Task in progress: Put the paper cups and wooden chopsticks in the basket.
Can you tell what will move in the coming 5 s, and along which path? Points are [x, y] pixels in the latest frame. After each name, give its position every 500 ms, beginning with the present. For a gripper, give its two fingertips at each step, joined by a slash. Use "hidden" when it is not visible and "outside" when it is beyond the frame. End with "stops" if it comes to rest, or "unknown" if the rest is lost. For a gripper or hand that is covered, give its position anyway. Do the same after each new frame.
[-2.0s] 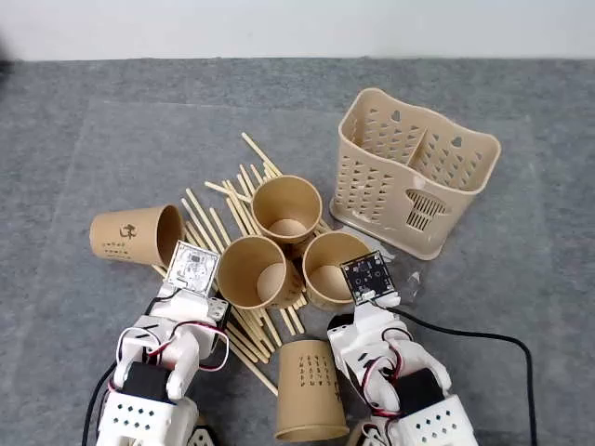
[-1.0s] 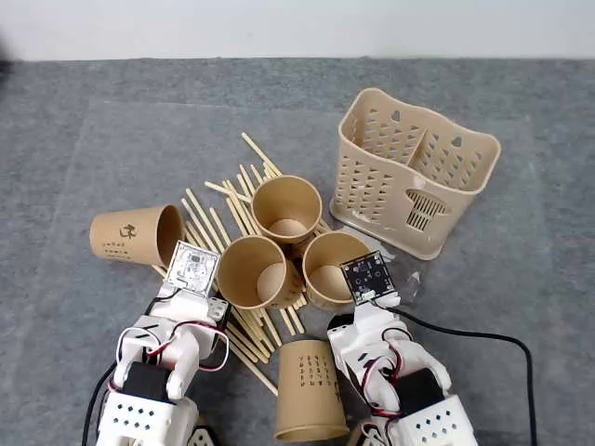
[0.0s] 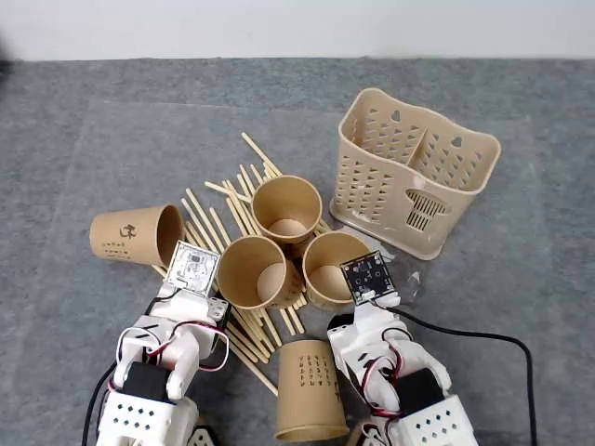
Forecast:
brown paper cup: [337, 271] [337, 271] [337, 271] [337, 271] [337, 271] [335, 270] [336, 250] [383, 184] [428, 162] [446, 161] [445, 166]
right gripper: [359, 317]/[351, 320] [359, 317]/[351, 320] [401, 304]/[392, 306] [429, 281]/[415, 283] [413, 261]/[391, 263] [377, 267]/[354, 270] [374, 254]/[367, 254] [423, 192]/[415, 192] [465, 173]/[457, 171] [488, 167]/[475, 164] [500, 163]/[479, 157]

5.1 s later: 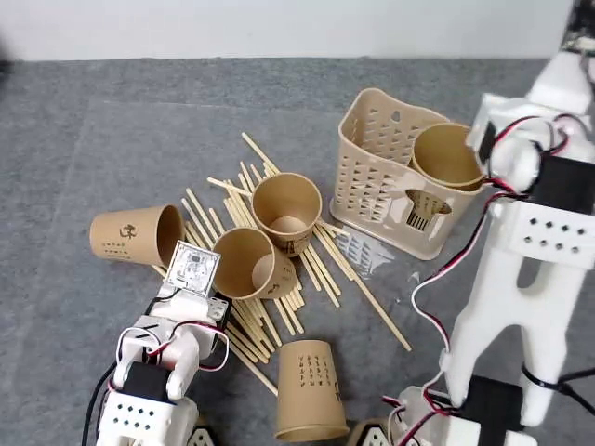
left gripper: [198, 303]/[207, 306] [198, 303]/[207, 306] [198, 303]/[207, 306] [198, 303]/[207, 306] [198, 303]/[210, 307] [205, 299]/[228, 307] [188, 288]/[205, 298] [165, 284]/[183, 295] [180, 254]/[200, 266] [202, 248]/[226, 261] [208, 256]/[229, 267]
right gripper: [502, 163]/[480, 156] [425, 171]/[398, 173] [335, 193]/[307, 199] [321, 209]/[295, 216] [316, 217]/[298, 221] stops

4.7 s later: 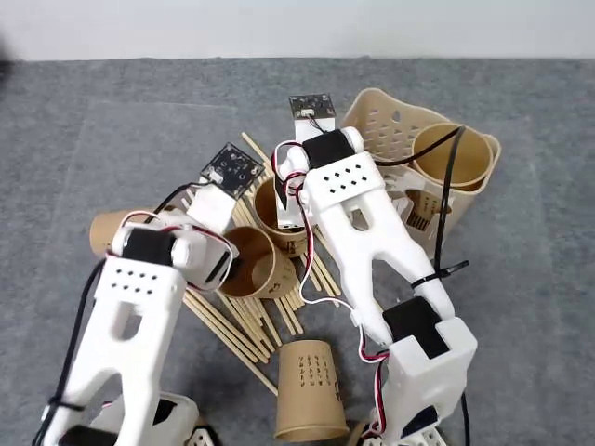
brown paper cup: [445, 167] [445, 167] [445, 167] [445, 167] [445, 167] [445, 167] [445, 167] [445, 167] [446, 166] [448, 161] [450, 156]
brown paper cup: [287, 213] [281, 213] [275, 214] [280, 199] [289, 180] [368, 170] [454, 164] [458, 145] [462, 129] [464, 121] [467, 112]
brown paper cup: [252, 265] [241, 267] [231, 270] [215, 264] [199, 256] stops
left gripper: [210, 255]/[236, 268] [207, 257]/[224, 266] [204, 259]/[212, 264] [190, 254]/[196, 258] [173, 247]/[179, 250] stops
right gripper: [316, 217]/[300, 221] [314, 216]/[302, 219] [312, 215]/[304, 217] [321, 199]/[313, 201] [333, 179]/[325, 181] [409, 177]/[401, 177] [492, 180]/[483, 177] [492, 165]/[484, 162] [492, 152]/[485, 149] [496, 143]/[488, 140] [499, 134]/[491, 132]

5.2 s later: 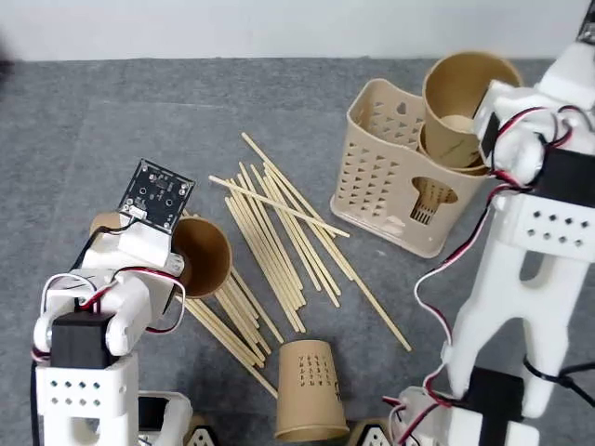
brown paper cup: [451, 154] [447, 162] [445, 167] stops
brown paper cup: [468, 109] [457, 112] [473, 119] [469, 142] [460, 151] [449, 159] stops
brown paper cup: [195, 256] [195, 256] [195, 258] [195, 258] [193, 253] [195, 212] [253, 157] [382, 138] [443, 140] [468, 140] [483, 127]
left gripper: [169, 247]/[176, 250] [169, 247]/[176, 250] [170, 248]/[176, 251] [170, 249]/[177, 252] [166, 242]/[173, 245] [159, 195]/[166, 197] [208, 130]/[216, 131] [337, 103]/[346, 104] [401, 104]/[409, 106] [427, 113]/[453, 125] [427, 102]/[480, 127]
right gripper: [500, 131]/[493, 128] [490, 137]/[483, 134] [504, 146]/[496, 144] [502, 161]/[488, 156] [495, 151]/[469, 144] [513, 164]/[485, 155] [565, 222]/[539, 211] [591, 286]/[565, 273] [584, 294]/[558, 281] stops

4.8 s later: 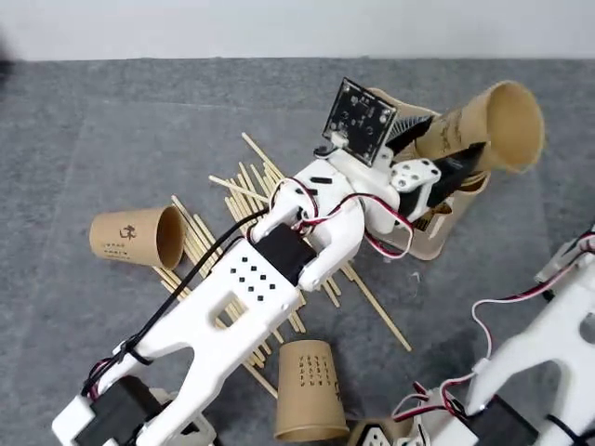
brown paper cup: [482, 130] [484, 123] [484, 123] [473, 133] [462, 144] [453, 152] stops
left gripper: [433, 116]/[486, 143] [418, 81]/[471, 104] [403, 76]/[457, 98] [406, 92]/[450, 110] [409, 108]/[442, 121] [388, 125]/[413, 134] [272, 147]/[297, 151] [156, 168]/[182, 168] [64, 187]/[90, 184] [66, 193]/[92, 193] [60, 195]/[86, 195]
right gripper: [584, 294]/[558, 281] [584, 294]/[558, 281] [584, 294]/[558, 281] [584, 294]/[558, 281] [584, 294]/[558, 281] [569, 296]/[544, 285] [498, 307]/[476, 307] [426, 318]/[408, 330] [362, 333]/[348, 355] [335, 355]/[325, 380] [327, 341]/[315, 366]

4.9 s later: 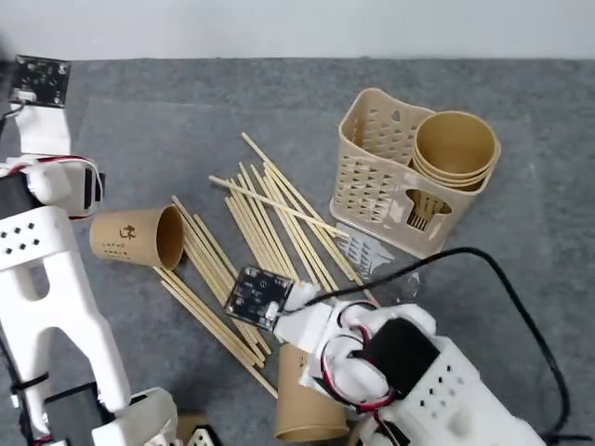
brown paper cup: [310, 391] [311, 389] [312, 387] [312, 387] [310, 393] [310, 402] [306, 390] [306, 420] [315, 427] [311, 427] [310, 430]
left gripper: [63, 193]/[89, 193] [49, 204]/[73, 202] [34, 215]/[57, 211] [23, 225]/[45, 219] [26, 229]/[48, 223] stops
right gripper: [327, 342]/[316, 367] [326, 338]/[311, 361] [325, 335]/[306, 354] [323, 331]/[302, 349] [318, 330]/[298, 345] [318, 327]/[299, 341] [311, 334]/[293, 345] [312, 282]/[297, 293] [307, 254]/[290, 267] [314, 346]/[299, 361] [309, 352]/[295, 365]

